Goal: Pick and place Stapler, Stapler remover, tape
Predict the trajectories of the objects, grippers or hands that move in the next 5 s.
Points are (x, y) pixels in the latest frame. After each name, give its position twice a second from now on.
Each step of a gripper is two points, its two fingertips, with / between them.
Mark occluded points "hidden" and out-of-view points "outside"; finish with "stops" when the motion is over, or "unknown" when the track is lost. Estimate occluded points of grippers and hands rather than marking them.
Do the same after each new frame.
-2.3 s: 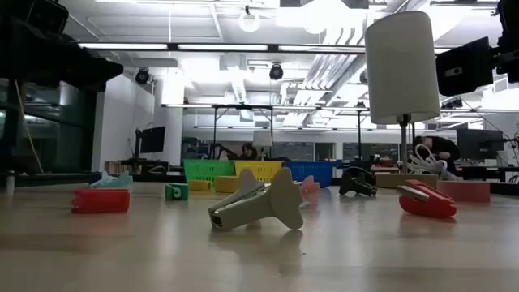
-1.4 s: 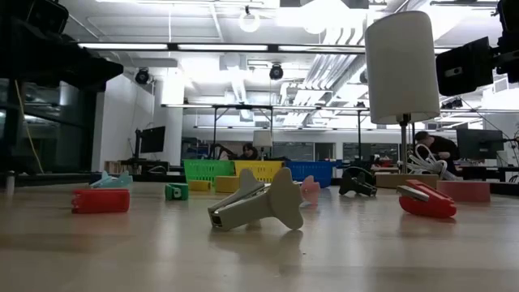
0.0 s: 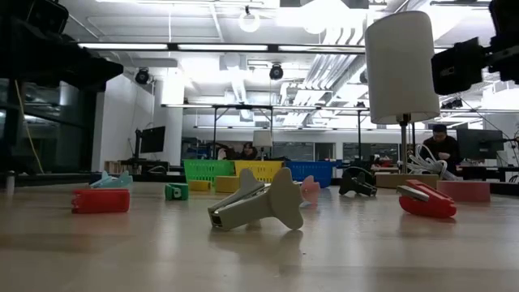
pink tape roll: (464, 191) (464, 191) (464, 191) (464, 191) (464, 191) (464, 191) (460, 189) (443, 178) (426, 167) (373, 144) (319, 133)
robot's right gripper: (515, 25)/(455, 49) (398, 81)/(397, 97) (393, 92)/(400, 109) (408, 140)/(430, 151) (420, 167)/(445, 172) (436, 172)/(460, 173) (453, 194)/(473, 190) (458, 201)/(472, 198) (449, 191)/(452, 190) (342, 134)/(345, 134) (301, 136)/(303, 137)

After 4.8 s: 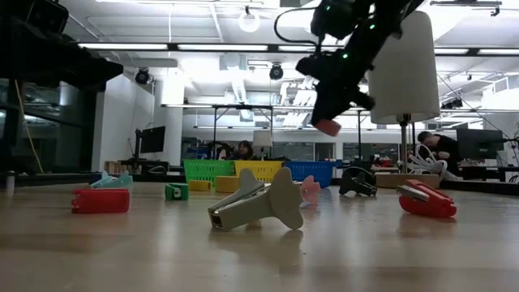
pink tape roll: (327, 127) (308, 142) (307, 153) (318, 161) (320, 164) hidden hidden hidden hidden hidden hidden
robot's right gripper: (311, 127)/(313, 128) (289, 144)/(291, 145) (296, 160)/(299, 160) (303, 165)/(307, 166) (303, 166)/(307, 167) (302, 166)/(308, 167) (300, 164)/(310, 166) (329, 133)/(339, 134) (358, 115)/(368, 115) (441, 94)/(459, 95) outside

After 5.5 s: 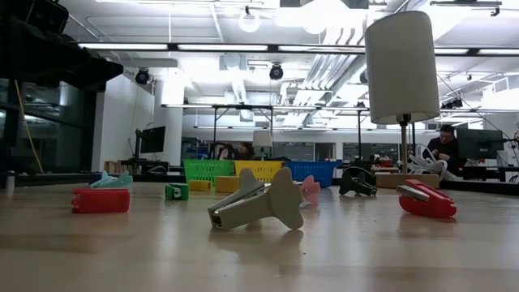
dark blue tape roll: hidden hidden hidden hidden hidden hidden (352, 149) (314, 148) (307, 160) hidden hidden
robot's right gripper: outside outside outside outside outside outside (334, 152)/(336, 152) (298, 144)/(300, 145) (298, 161)/(300, 162) (293, 164)/(296, 165) (291, 163)/(299, 166)

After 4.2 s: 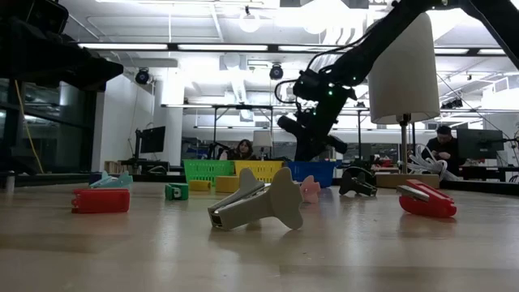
yellow tape roll: (230, 184) (230, 184) (230, 184) (230, 184) (230, 184) (230, 184) (230, 184) (230, 184) (250, 164) (276, 139) (302, 140)
robot's right gripper: (295, 165)/(297, 165) (292, 164)/(297, 166) (290, 163)/(299, 166) (279, 139)/(287, 143) (251, 120)/(255, 122) (230, 137)/(234, 137) (223, 170)/(227, 169) (225, 184)/(229, 182) (231, 184)/(232, 183) (265, 139)/(267, 139) (289, 142)/(292, 142)

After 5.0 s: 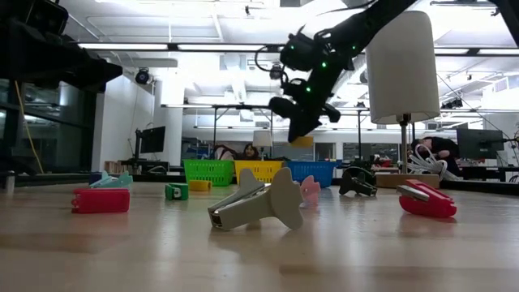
yellow tape roll: (302, 140) (304, 152) (305, 161) (302, 160) (302, 161) hidden hidden hidden hidden hidden hidden
robot's right gripper: (289, 142)/(292, 142) (292, 155)/(295, 155) (290, 160)/(292, 160) (288, 159)/(291, 160) (288, 167)/(290, 167) (286, 167)/(291, 167) (287, 163)/(296, 163) (301, 152)/(311, 153) (320, 131)/(329, 130) (340, 134)/(351, 132) (369, 175)/(383, 171)

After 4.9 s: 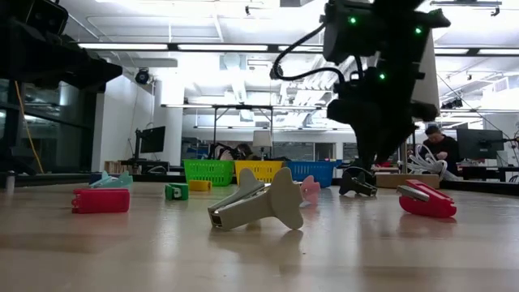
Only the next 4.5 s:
black staple remover: (357, 184) (357, 184) (356, 184) (354, 184) (346, 179) (326, 167) (296, 144) (264, 119) (264, 136) (264, 153)
robot's right gripper: (366, 168)/(380, 164) (369, 201)/(383, 198) (357, 199)/(369, 196) (354, 197)/(366, 193) (356, 198)/(364, 195) (329, 183)/(333, 183) (276, 132)/(281, 133) (259, 125)/(263, 126) (255, 155)/(258, 156) (261, 163)/(265, 163)

